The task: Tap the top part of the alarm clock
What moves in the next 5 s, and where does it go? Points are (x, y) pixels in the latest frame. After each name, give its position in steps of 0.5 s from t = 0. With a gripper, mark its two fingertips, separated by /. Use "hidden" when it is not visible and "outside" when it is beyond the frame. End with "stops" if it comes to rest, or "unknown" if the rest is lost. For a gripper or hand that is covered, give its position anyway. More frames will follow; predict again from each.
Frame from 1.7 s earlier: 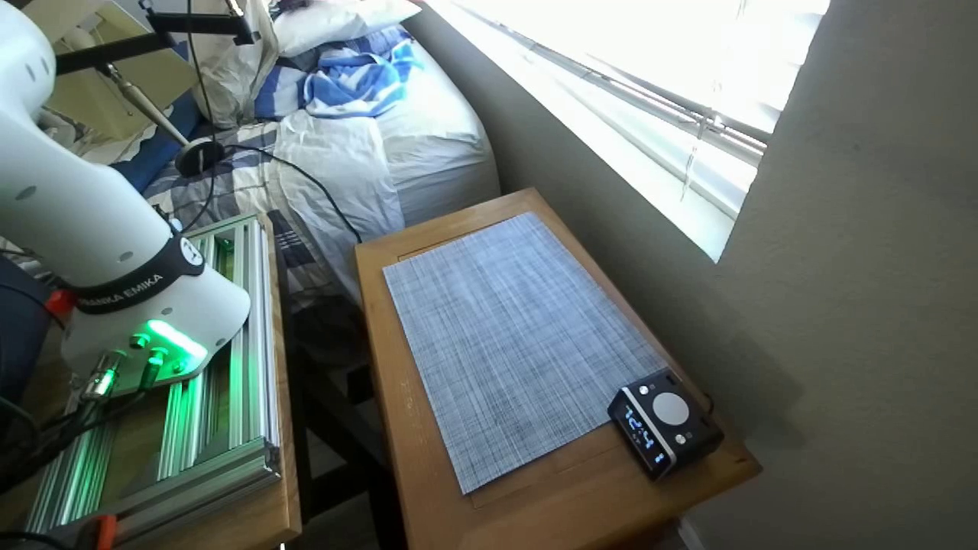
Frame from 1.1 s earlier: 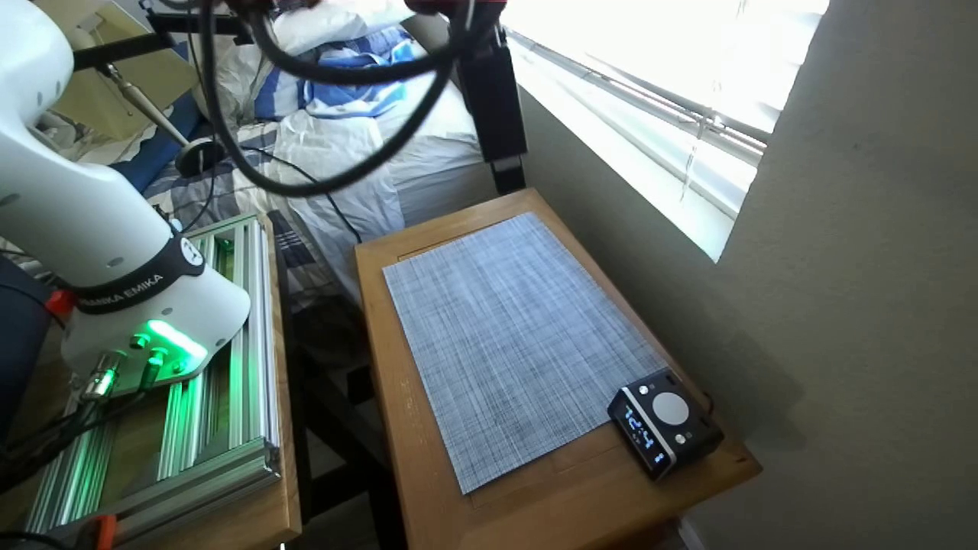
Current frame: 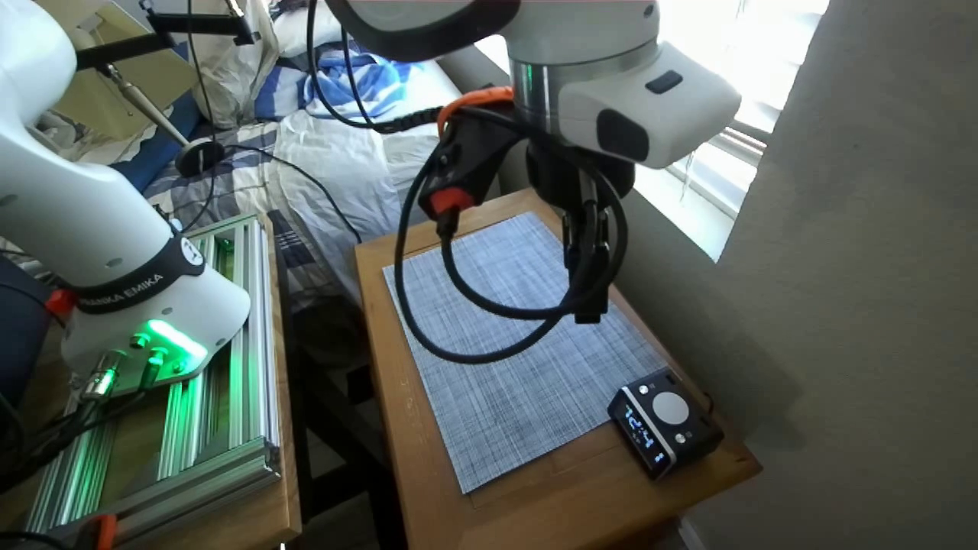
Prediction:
gripper: (588, 321)/(584, 255) (590, 338)/(589, 272) (613, 366)/(611, 331) (641, 376)/(641, 375) (647, 382)/(647, 382) stops

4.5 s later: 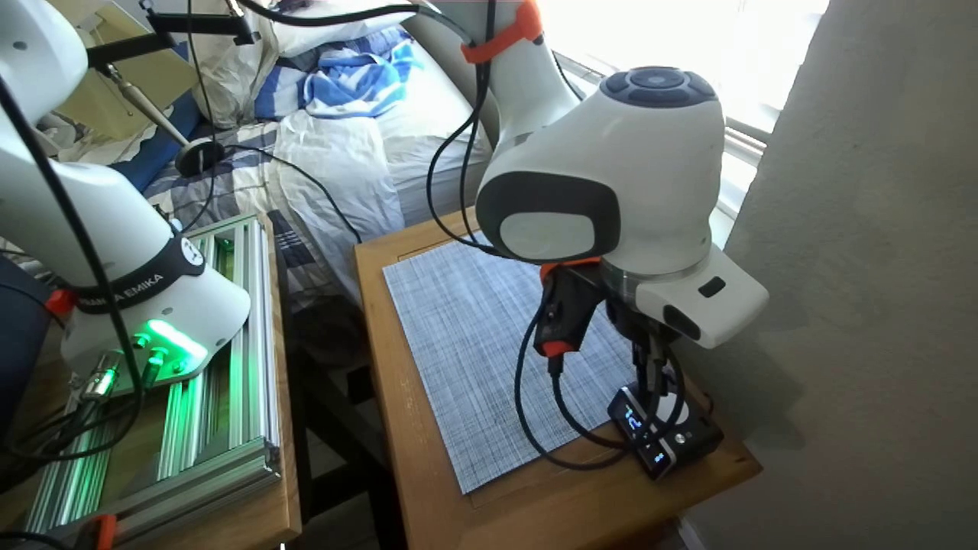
gripper: (647, 387)/(647, 387) (649, 387)/(649, 386) (648, 388)/(648, 387) (647, 390)/(647, 389) (646, 391)/(646, 390) (645, 391)/(645, 391) (646, 392)/(646, 391) (647, 392)/(647, 391) (649, 392)/(649, 391) (657, 391)/(657, 391) (665, 400)/(664, 376)

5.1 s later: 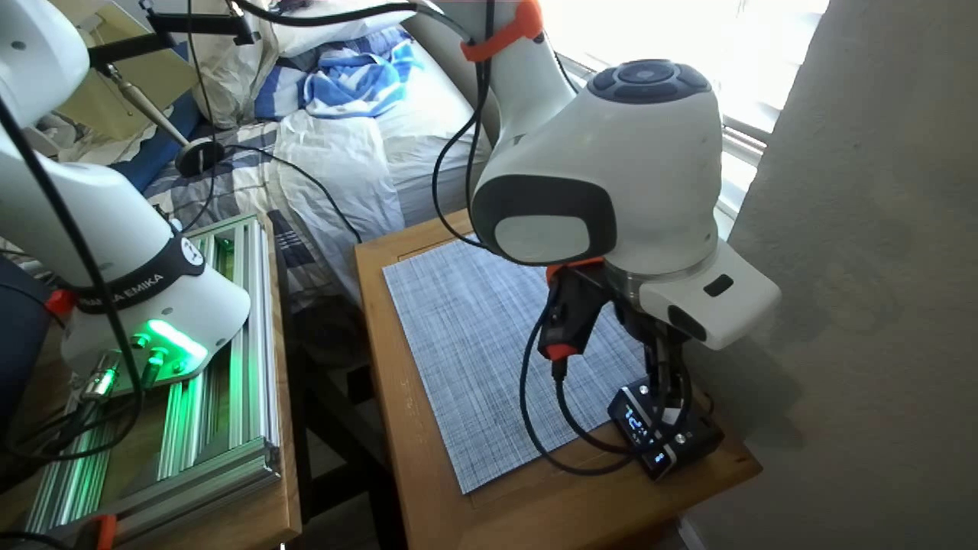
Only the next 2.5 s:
gripper: (666, 403)/(664, 371) (669, 414)/(665, 350) (678, 404)/(672, 338) (680, 398)/(671, 330) (673, 392)/(662, 326) (673, 389)/(661, 322)

